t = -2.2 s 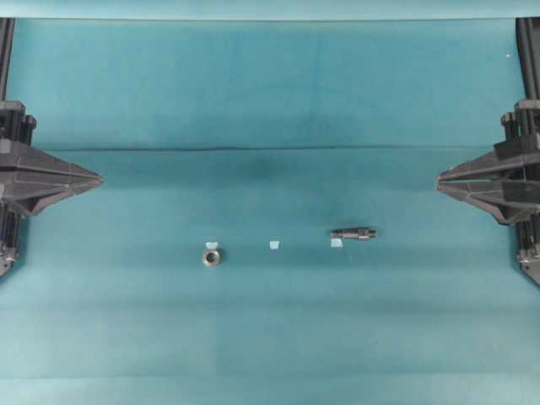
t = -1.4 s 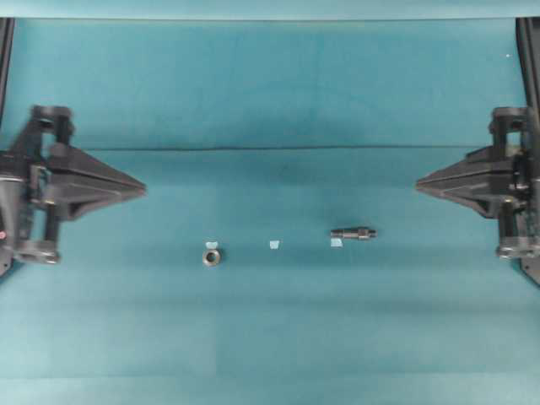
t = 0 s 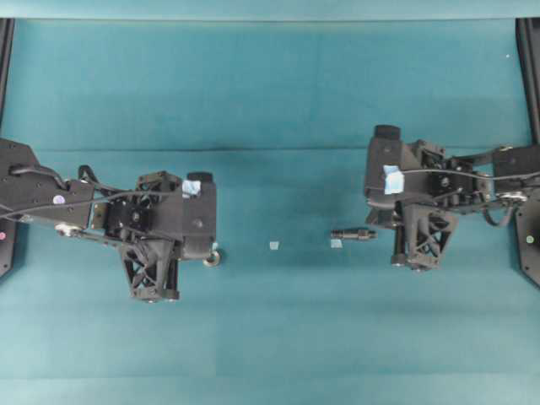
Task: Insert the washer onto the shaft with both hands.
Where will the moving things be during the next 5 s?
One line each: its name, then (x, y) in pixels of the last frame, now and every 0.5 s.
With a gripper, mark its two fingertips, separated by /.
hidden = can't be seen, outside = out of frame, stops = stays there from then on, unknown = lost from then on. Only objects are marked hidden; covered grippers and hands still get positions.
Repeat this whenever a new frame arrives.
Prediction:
robot's left gripper: (206, 250)/(206, 252) (209, 247)/(209, 248) (206, 221)/(206, 273) (211, 216)/(213, 265) (216, 229)/(217, 276) (217, 229)/(219, 277) (218, 230)/(219, 277) (216, 231)/(217, 278) (216, 233)/(217, 280) stops
robot's right gripper: (370, 218)/(370, 218) (368, 221)/(368, 220) (367, 247)/(370, 199) (370, 251)/(370, 195) (367, 253)/(365, 198) (364, 254)/(362, 200) (363, 257)/(361, 204) stops

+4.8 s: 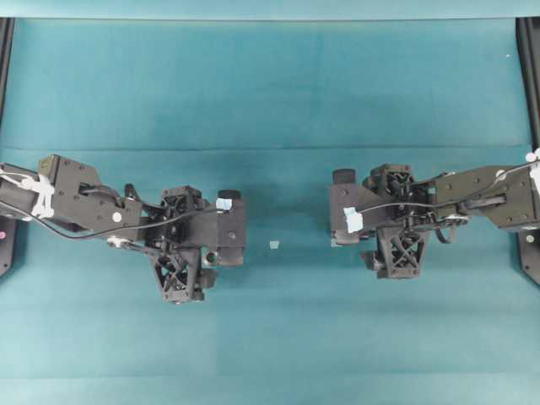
metal washer: (211, 257) (211, 257) (211, 257) (211, 257) (211, 257) (211, 257) (211, 257) hidden hidden (231, 251) (246, 241)
dark metal shaft: (354, 234) (354, 234) (354, 234) (354, 234) (354, 234) (354, 234) (354, 234) (354, 230) (352, 226) (345, 223) (340, 228)
robot's left gripper: (216, 236)/(217, 283) (216, 237)/(217, 284) (215, 237)/(217, 285) (215, 239)/(216, 286) (214, 240)/(215, 288) (215, 244)/(216, 284) (214, 257)/(214, 275) (214, 257)/(215, 275) (220, 257)/(220, 276) (238, 240)/(236, 260) (251, 227)/(251, 248)
robot's right gripper: (363, 259)/(360, 207) (363, 260)/(360, 207) (362, 260)/(359, 207) (362, 260)/(359, 207) (362, 260)/(359, 207) (363, 240)/(362, 225) (364, 235)/(363, 230) (364, 235)/(363, 230) (360, 227)/(359, 221) (355, 224)/(355, 218) (353, 231)/(353, 225)

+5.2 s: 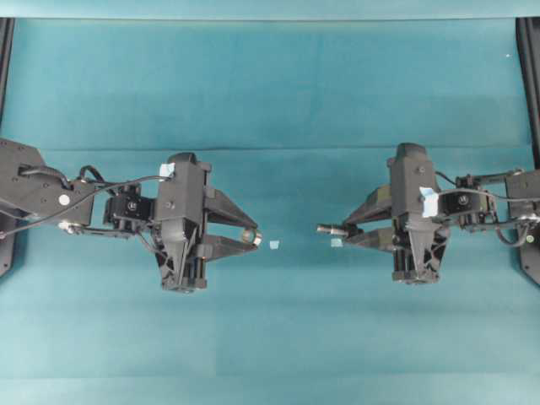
metal washer: (251, 237) (260, 235) (265, 237) (274, 240) (283, 243) (289, 244) (294, 246) (298, 248) stops
dark metal shaft: (338, 230) (331, 240) (321, 244) (312, 247) (308, 247) (306, 247) (304, 248) stops
robot's left gripper: (257, 226)/(256, 247) (264, 223)/(264, 244) (269, 224)/(268, 246) (278, 229)/(278, 250) (289, 233)/(288, 254) (292, 234)/(292, 255) (298, 235)/(298, 255) (298, 238)/(298, 259) (306, 243)/(306, 264) (306, 244)/(306, 264) (305, 231)/(303, 286)
robot's right gripper: (349, 233)/(348, 227) (343, 243)/(343, 238) (330, 246)/(330, 241) (323, 252)/(323, 246) (320, 252)/(319, 246) (316, 251)/(316, 246) (312, 252)/(312, 246) stops

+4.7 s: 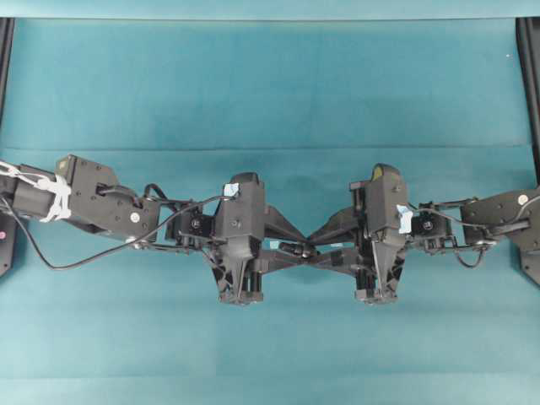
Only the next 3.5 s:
robot's left gripper: (305, 244)/(305, 265) (300, 230)/(298, 282) (298, 230)/(296, 282) (274, 221)/(272, 273) (235, 215)/(231, 268) (232, 214)/(228, 267) stops

